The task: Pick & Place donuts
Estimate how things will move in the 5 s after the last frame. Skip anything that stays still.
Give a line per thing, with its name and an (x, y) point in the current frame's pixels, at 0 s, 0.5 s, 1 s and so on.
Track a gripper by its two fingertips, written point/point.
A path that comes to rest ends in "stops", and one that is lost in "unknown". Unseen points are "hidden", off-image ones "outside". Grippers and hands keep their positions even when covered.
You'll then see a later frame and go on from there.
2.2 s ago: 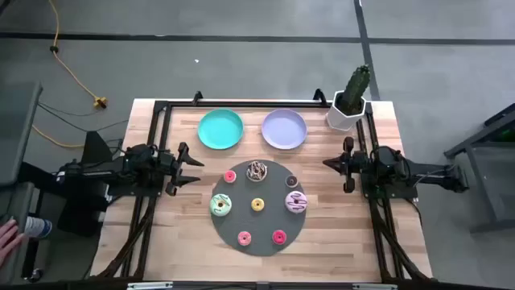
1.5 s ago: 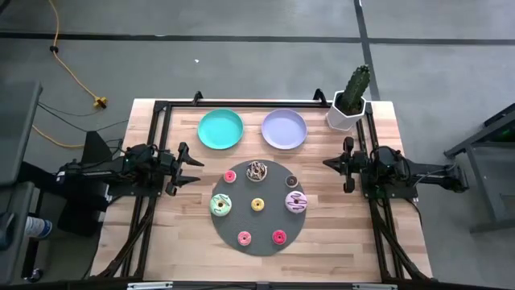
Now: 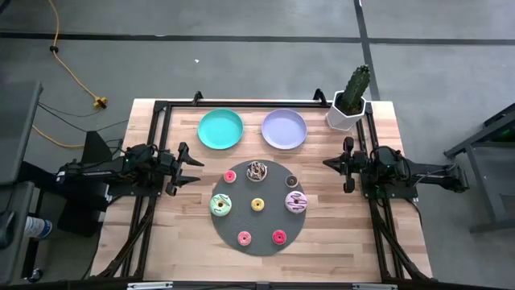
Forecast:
robot's left gripper: (205, 167)/(201, 180) (205, 167)/(201, 180) (202, 157)/(199, 166) (196, 140)/(194, 145) (194, 129)/(196, 134) (202, 134)/(209, 141) (207, 142)/(216, 147) (211, 148)/(221, 152) (213, 154)/(223, 158) (216, 152)/(225, 158) (224, 154)/(230, 164)

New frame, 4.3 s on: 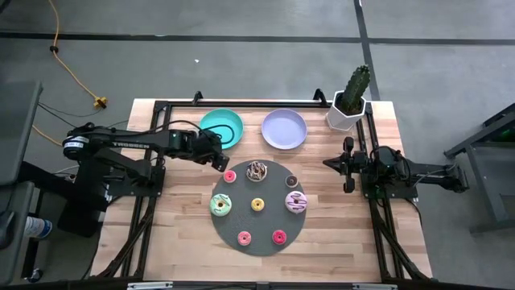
robot's left gripper: (213, 153)/(223, 159) (225, 149)/(231, 159) (224, 155)/(230, 165) (217, 159)/(234, 170) (218, 170)/(234, 182) (225, 172)/(241, 182) (222, 170)/(238, 180) (223, 169)/(239, 180) stops

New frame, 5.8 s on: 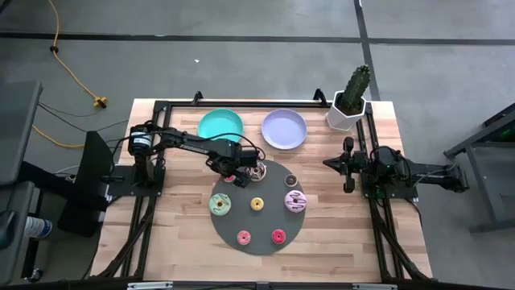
small pink donut: (229, 176) (228, 177) (228, 178) (228, 178) (231, 168) (233, 137) (216, 104) (220, 110) (222, 114) stops
robot's left gripper: (223, 172)/(236, 181) (225, 175)/(234, 181) (224, 177)/(232, 183) (224, 177)/(232, 183) (228, 164)/(235, 171) (228, 131)/(237, 137) (211, 105)/(221, 107) (212, 106)/(222, 107) (217, 116)/(227, 118) (219, 113)/(228, 115) (221, 120)/(230, 122)

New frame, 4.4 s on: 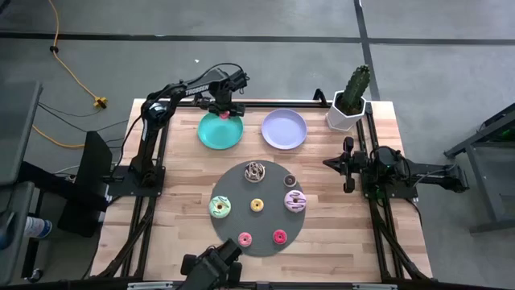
robot's left gripper: (219, 114)/(228, 116) (221, 120)/(230, 122) (222, 119)/(231, 121) (220, 118)/(234, 123) (234, 104)/(247, 111) (242, 123)/(251, 135) (249, 157)/(264, 168) (245, 189)/(264, 199) (251, 186)/(268, 196) (249, 197)/(265, 206) (252, 198)/(267, 208)

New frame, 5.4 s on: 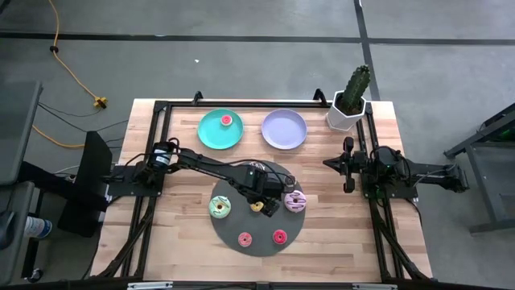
small yellow donut: (257, 205) (257, 205) (254, 206) (252, 208) (251, 209) (249, 209) (247, 210) (246, 208) (245, 205) (244, 203) (245, 173)
robot's left gripper: (252, 195)/(266, 208) (253, 196)/(266, 209) (251, 200)/(263, 213) (250, 201)/(259, 211) (249, 203)/(258, 212) (246, 203)/(255, 212) (246, 204)/(254, 213) (247, 202)/(254, 210) (246, 200)/(253, 208) (242, 199)/(249, 206) (243, 167)/(250, 174)

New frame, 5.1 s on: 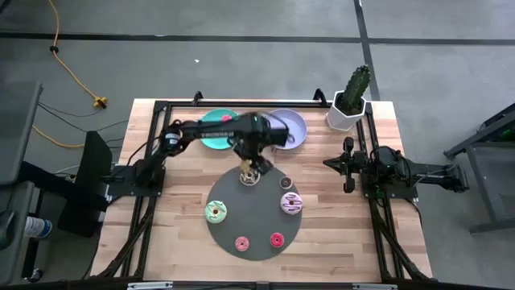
small yellow donut: (245, 166) (237, 129) (218, 119) (215, 122) (214, 122) (212, 122) (212, 122) (212, 122) (212, 122) (212, 122) hidden
robot's left gripper: (243, 159)/(250, 166) (233, 125)/(241, 129) (214, 117)/(223, 119) (210, 120)/(219, 122) (211, 120)/(219, 122) (206, 116)/(219, 121) (206, 112)/(220, 119) (218, 93)/(231, 102) (236, 99)/(249, 111) (259, 122)/(268, 138) (267, 142)/(284, 149)

